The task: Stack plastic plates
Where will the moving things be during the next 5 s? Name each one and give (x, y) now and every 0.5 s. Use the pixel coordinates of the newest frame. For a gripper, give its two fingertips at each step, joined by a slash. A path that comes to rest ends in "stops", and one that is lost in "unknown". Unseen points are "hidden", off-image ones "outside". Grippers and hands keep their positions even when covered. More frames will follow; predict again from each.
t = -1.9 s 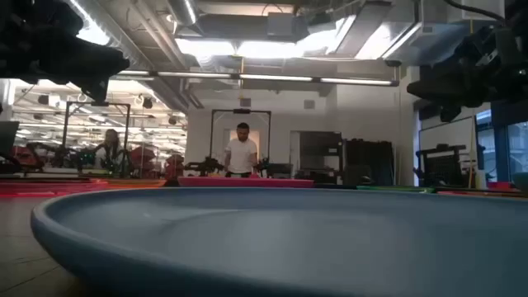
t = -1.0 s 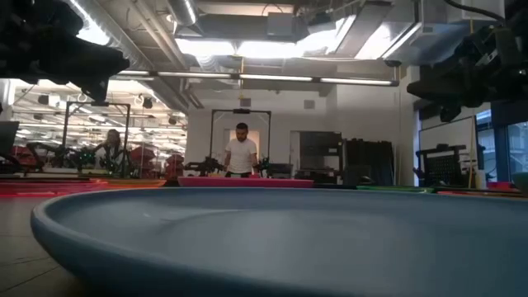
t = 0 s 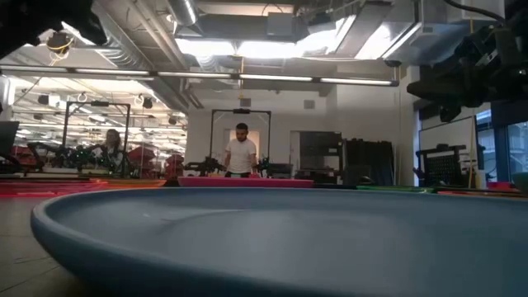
large blue plate: (309, 239) (309, 239) (309, 239) (309, 239) (309, 239) (309, 239) (309, 239) (309, 239) (305, 240) (268, 243) (265, 243)
dark green plate: (522, 181) (522, 181) (522, 181) (522, 181) (522, 181) (522, 181) (522, 181) (522, 181) (522, 181) (512, 187) (509, 160)
left gripper: (106, 41)/(97, 30) (159, 13)/(142, 22) (260, 21)/(244, 20) (365, 43)/(350, 25) (457, 63)/(439, 34) (482, 105)/(502, 76) (485, 159)/(524, 138) (489, 186)/(526, 165) (497, 198)/(526, 177) (493, 199)/(521, 178) (489, 162)/(523, 145)
right gripper: (408, 90)/(410, 84) (409, 66)/(411, 61) (413, 44)/(416, 38) (418, 34)/(421, 28) (421, 33)/(424, 27) (422, 33)/(426, 26) (428, 21)/(431, 14) (432, 12)/(435, 6) stops

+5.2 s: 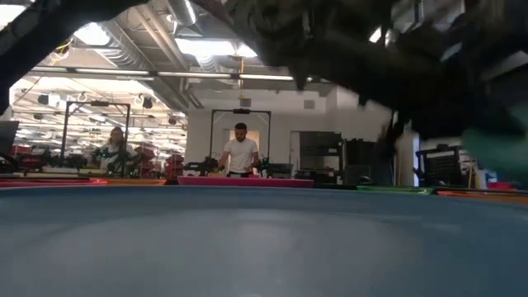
dark green plate: (507, 148) (417, 45) (321, 103) (264, 169) hidden hidden hidden hidden hidden hidden hidden
left gripper: (487, 147)/(523, 132) outside outside (275, 99)/(269, 111) outside outside outside outside outside outside outside

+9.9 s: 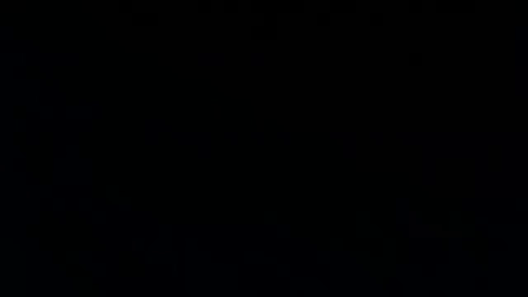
large blue plate: hidden hidden hidden hidden hidden hidden hidden hidden (264, 277) (277, 256) (299, 220)
dark green plate: hidden hidden hidden hidden hidden hidden hidden hidden (264, 165) (275, 169) (292, 175)
left gripper: outside outside outside outside outside outside outside outside (202, 140)/(214, 140) (226, 151)/(238, 151) (266, 169)/(277, 169)

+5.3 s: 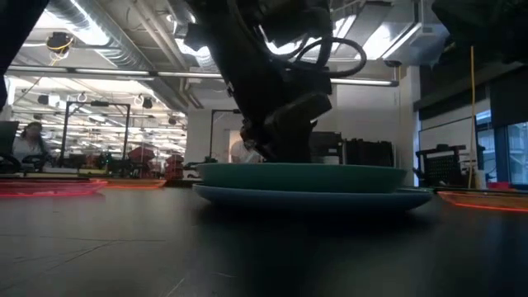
translucent pink plate: (43, 188) (43, 188) (43, 188) (43, 188) (43, 188) (43, 188) (43, 188) (54, 179) (65, 171) (165, 121) (270, 107)
left gripper: (290, 180)/(300, 180) (278, 105)/(290, 95) (185, 73)/(196, 66) (140, 74)/(148, 72) (105, 102)/(113, 100) (72, 149)/(78, 144) (39, 199)/(44, 191) (52, 185)/(56, 178) (65, 171)/(68, 165) (163, 106)/(166, 100) (267, 85)/(273, 79)
right gripper: (431, 9)/(434, 2) (430, 10)/(433, 3) (430, 11)/(433, 4) (427, 16)/(431, 9) stops

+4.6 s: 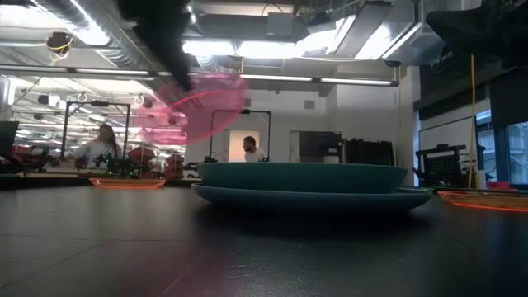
translucent pink plate: (190, 109) (290, 106) hidden hidden hidden hidden hidden hidden hidden hidden hidden
translucent orange plate: (493, 200) (493, 200) (493, 200) (493, 200) (493, 200) (493, 200) (493, 200) (493, 200) (493, 200) (486, 199) (447, 176)
left gripper: (186, 91)/(190, 85) (287, 84)/(294, 78) (284, 96)/(296, 90) (274, 101)/(287, 89) (262, 89)/(271, 66) (262, 69)/(271, 45) (263, 57)/(272, 33) stops
right gripper: (426, 19)/(429, 12) (426, 19)/(429, 12) (424, 24)/(427, 17) (415, 47)/(418, 40) (410, 79)/(412, 60) (431, 85)/(429, 32) (465, 117)/(461, 70) (506, 176)/(494, 168) (510, 206)/(494, 193) (495, 209)/(489, 197) (468, 174)/(464, 166)

